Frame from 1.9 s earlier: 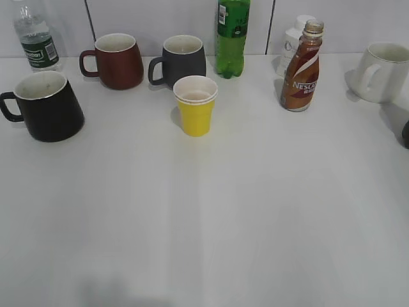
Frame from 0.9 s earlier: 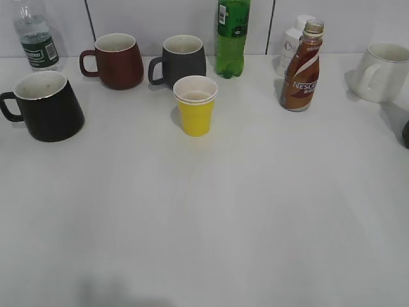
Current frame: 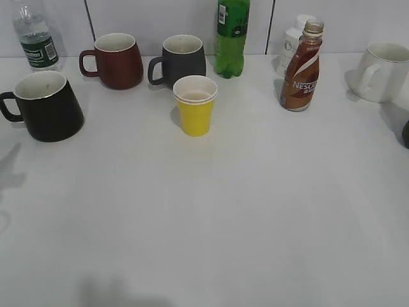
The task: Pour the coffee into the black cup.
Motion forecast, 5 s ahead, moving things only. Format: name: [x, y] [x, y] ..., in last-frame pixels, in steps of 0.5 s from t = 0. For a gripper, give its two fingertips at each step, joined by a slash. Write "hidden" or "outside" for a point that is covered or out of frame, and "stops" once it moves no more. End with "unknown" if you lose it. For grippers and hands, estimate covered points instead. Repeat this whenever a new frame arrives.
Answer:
black mug: [47, 106] [47, 106] [47, 106] [47, 106] [47, 106] [47, 106] [47, 106] [48, 105] [48, 104] [50, 102] [62, 93]
robot's left gripper: outside outside/[1, 108] outside outside/[5, 122] outside/[4, 108] outside/[15, 108] outside/[9, 103] outside/[22, 102] outside/[20, 96] [25, 90]/[28, 91] [28, 82]/[31, 83]

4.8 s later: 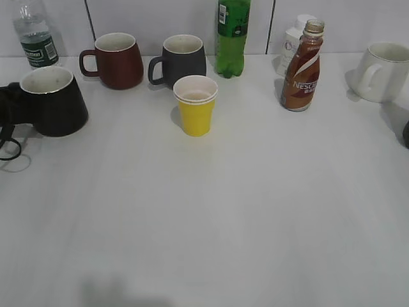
black mug: [52, 100] [82, 77] [100, 90] [115, 112] [124, 125] stops
robot's left gripper: [26, 87]/[29, 88] [53, 55]/[56, 55] [108, 63]/[110, 64] [127, 91]/[128, 92] stops
robot's right gripper: outside outside outside outside outside outside outside [368, 89]/[406, 82] [317, 99]/[354, 86] [292, 96]/[326, 90] [287, 87]/[319, 83]

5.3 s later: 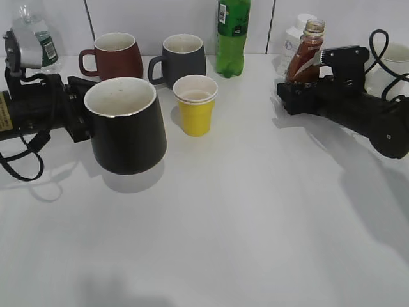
black mug: [124, 126] [124, 126] [133, 134] [161, 138] [212, 122] [241, 118] [254, 124] [267, 129] [273, 132] stops
brown Nescafe coffee bottle: [302, 68] [303, 68] [309, 59] [322, 41] [341, 15] [350, 5] [353, 6] stops
robot's left gripper: [128, 91]/[129, 93] [127, 91]/[129, 92] [129, 94]/[130, 95] [175, 106]/[175, 108] [221, 78]/[222, 80] [252, 78]/[253, 80] [268, 74]/[270, 76] [272, 83]/[274, 85] stops
robot's right gripper: [280, 89]/[309, 84] [281, 82]/[306, 78] [281, 82]/[305, 77] [292, 62]/[320, 50] [306, 33]/[338, 2] [316, 16]/outside [318, 20]/outside [321, 21]/outside stops

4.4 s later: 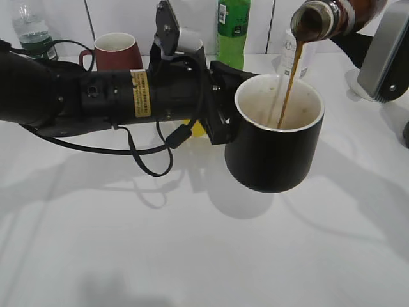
black mug: [273, 132] [273, 133] [273, 133] [273, 133] [273, 133] [273, 134] [273, 135] [272, 140] stops

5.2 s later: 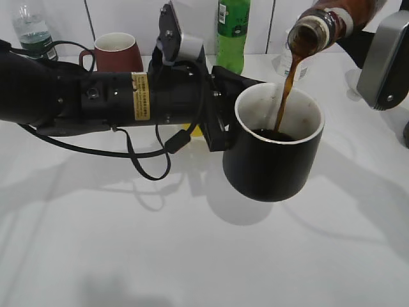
black mug: [272, 141] [272, 142] [272, 142] [272, 142] [271, 142] [271, 142] [271, 143] [271, 143] [270, 138] [265, 122] [198, 94]
brown Nescafe coffee bottle: [352, 7] [352, 7] [351, 7] [351, 8] [350, 8] [349, 8] [348, 9] [350, 8] [353, 4] [358, 1] [344, 3]
robot's left gripper: [275, 92]/[276, 94] [275, 92]/[276, 94] [275, 92]/[276, 94] [275, 92]/[276, 94] [275, 92]/[276, 95] [275, 93]/[276, 95] [275, 93]/[276, 95] [275, 93]/[276, 95] [274, 91]/[276, 93] [265, 76]/[266, 78] [193, 57]/[194, 58]
robot's right gripper: [325, 21]/outside [325, 21]/outside [325, 20]/outside [326, 20]/outside [326, 19]/outside [327, 19]/outside [328, 18]/outside [329, 16]/outside [329, 13]/outside [323, 13]/outside outside

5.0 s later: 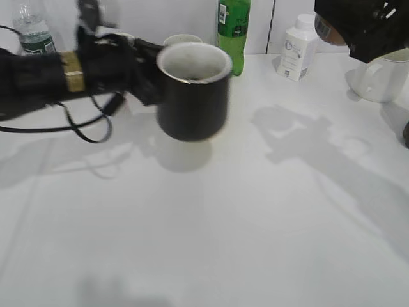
black mug: [192, 91] [104, 55] [75, 60] [64, 73] [66, 89] [68, 93] stops
brown Nescafe coffee bottle: [343, 3] [342, 3] [348, 2] [350, 1] [350, 1] [350, 1] [349, 3] [338, 14] [328, 25] [317, 44] [307, 65]
robot's left gripper: [186, 54]/[187, 55] [93, 23]/[95, 24] [47, 26]/[48, 27] [43, 54]/[45, 54] [45, 69]/[47, 70] [46, 75]/[49, 75] [37, 75]/[50, 77] [28, 84]/[43, 86] [10, 80]/[26, 82] outside/[12, 50] [5, 48]/[22, 53]
robot's right gripper: outside outside outside outside outside outside outside outside [305, 39]/[335, 31] [287, 62]/[314, 54] [280, 92]/[304, 85]

